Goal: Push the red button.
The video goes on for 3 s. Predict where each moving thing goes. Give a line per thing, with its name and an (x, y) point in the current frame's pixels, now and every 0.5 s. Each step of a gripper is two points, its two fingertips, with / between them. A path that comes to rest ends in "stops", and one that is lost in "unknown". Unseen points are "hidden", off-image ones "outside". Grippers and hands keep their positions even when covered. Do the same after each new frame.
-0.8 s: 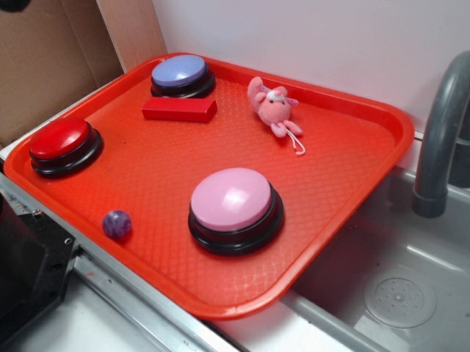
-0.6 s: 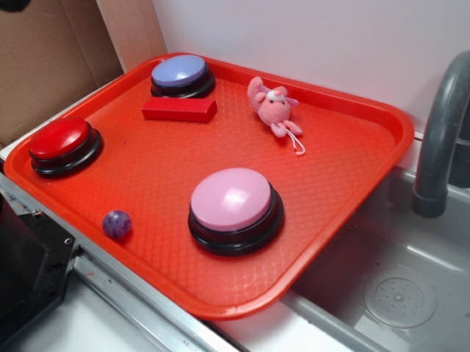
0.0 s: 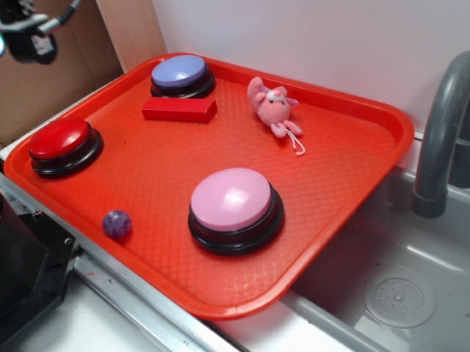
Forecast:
robot's right gripper: (12, 64)/(54, 70) (51, 111)/(86, 126) (55, 126)/(90, 141) (25, 89)/(63, 106) (19, 73)/(57, 89) (18, 66)/(56, 79) (10, 59)/(51, 71)

